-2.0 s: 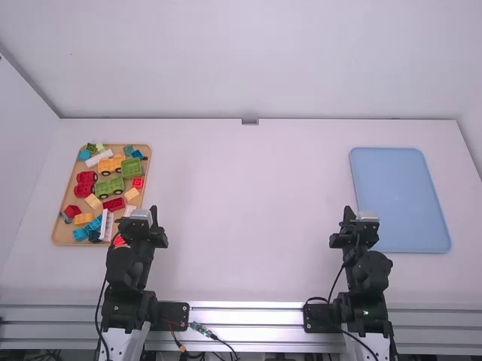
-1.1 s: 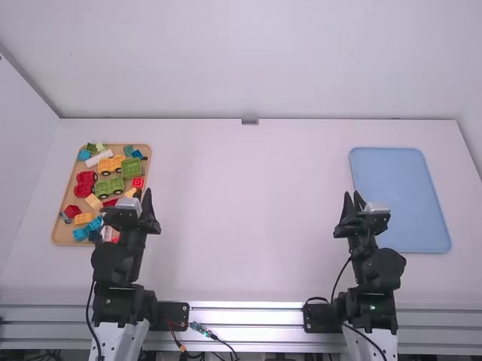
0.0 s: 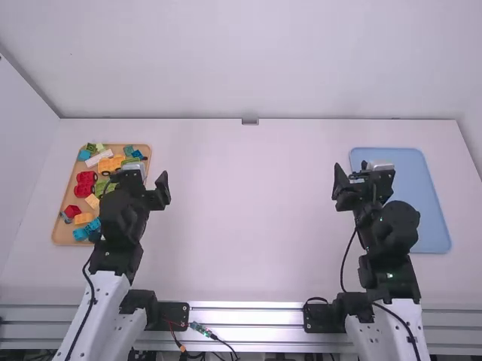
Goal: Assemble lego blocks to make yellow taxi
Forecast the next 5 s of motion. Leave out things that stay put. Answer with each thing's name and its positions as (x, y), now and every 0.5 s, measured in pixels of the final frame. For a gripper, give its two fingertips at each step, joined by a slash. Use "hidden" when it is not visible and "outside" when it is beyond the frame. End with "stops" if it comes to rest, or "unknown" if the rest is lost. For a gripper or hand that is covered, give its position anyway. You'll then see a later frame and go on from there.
robot's left gripper: (140, 174)/(165, 173) (142, 177)/(172, 174) (140, 181)/(171, 175) (138, 181)/(170, 174) (116, 172)/(150, 163) (85, 164)/(117, 153) (73, 146)/(106, 143) (91, 145)/(116, 158) (96, 145)/(117, 163) (97, 148)/(116, 167) (103, 160)/(119, 178)
robot's right gripper: (337, 164)/(362, 162) (324, 153)/(358, 149) (307, 164)/(340, 159) (304, 161)/(336, 157) (293, 163)/(323, 157) (299, 167)/(329, 163) (300, 169)/(329, 164) (300, 172)/(329, 165) (287, 175)/(315, 166) (280, 180)/(306, 165) (281, 174)/(307, 159)

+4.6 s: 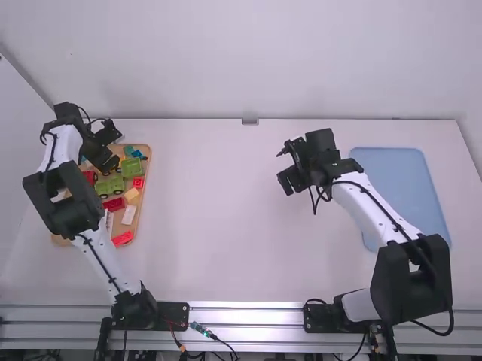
robot's left gripper: (97, 148)/(116, 166) (104, 161)/(120, 178) (103, 151)/(119, 169) (106, 156)/(120, 175) (110, 160)/(120, 174) (115, 161)/(124, 174) (115, 157)/(127, 176) (119, 160)/(127, 173) (117, 161)/(125, 174) (116, 161)/(122, 171) (110, 157)/(124, 176)

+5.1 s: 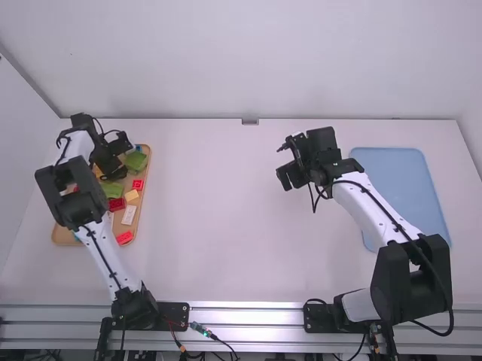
yellow lego car base: (108, 168) (108, 168) (107, 168) (107, 168) (108, 168) (120, 156) (155, 160) (197, 169) (223, 183) (240, 200) (241, 206)
robot's left gripper: (109, 156)/(124, 176) (110, 157)/(124, 177) (113, 157)/(126, 175) (115, 161)/(123, 172) (116, 161)/(125, 171) (126, 150)/(134, 160) (153, 145)/(159, 155) (200, 157)/(204, 170) (241, 183)/(244, 199) (245, 193)/(251, 207) (252, 196)/(258, 210)
robot's right gripper: (278, 174)/(305, 160) (277, 173)/(303, 159) (277, 173)/(303, 159) (277, 174)/(303, 159) (277, 174)/(303, 159) (277, 173)/(303, 159) (277, 173)/(303, 158) (281, 172)/(307, 157) (291, 171)/(319, 160) (292, 171)/(319, 158) (298, 188)/(327, 174)

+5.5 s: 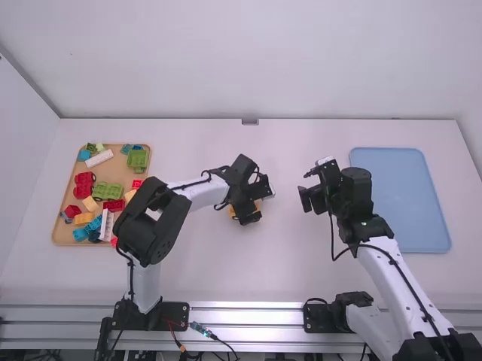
robot's left gripper: (248, 194)/(258, 219) (216, 153)/(229, 181) (75, 141)/(109, 144) (48, 162)/(80, 149) (38, 168)/(67, 151) (55, 182)/(82, 162) (70, 197)/(95, 176) (83, 210)/(101, 190) (71, 219)/(95, 199) (74, 210)/(95, 195) (81, 213)/(100, 198)
robot's right gripper: (299, 187)/(329, 174) (297, 182)/(328, 169) (290, 179)/(320, 164) (290, 177)/(321, 162) (286, 176)/(317, 162) (288, 173)/(319, 159) (287, 172)/(318, 157) (287, 171)/(317, 155) stops

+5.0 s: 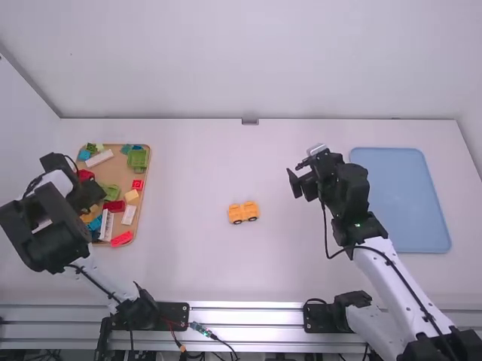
yellow lego brick: (91, 206) (91, 206) (92, 208) (94, 209) hidden hidden hidden hidden hidden hidden (225, 227)
robot's left gripper: (81, 213)/(100, 198) (74, 209)/(91, 197) (76, 214)/(92, 202) (80, 214)/(94, 202) (83, 212)/(97, 200) (87, 212)/(97, 202) (88, 212)/(97, 205) (89, 212)/(96, 206) (80, 203)/(87, 197) (119, 177)/(128, 175) (192, 200)/(197, 206)

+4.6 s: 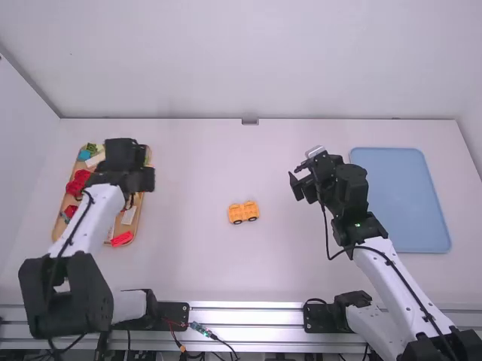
yellow lego brick: hidden (225, 227) (226, 237) (227, 239) (227, 239) (227, 239) (229, 240) (229, 240) hidden hidden hidden
robot's left gripper: (136, 177)/(145, 177) (195, 200)/(199, 206) (198, 199)/(208, 215) (213, 213)/(216, 243) (214, 207)/(234, 227) (193, 228)/(223, 227) (207, 237)/(237, 230) (212, 243)/(238, 237) (220, 244)/(239, 237) (220, 245)/(234, 240) (223, 244)/(227, 243)

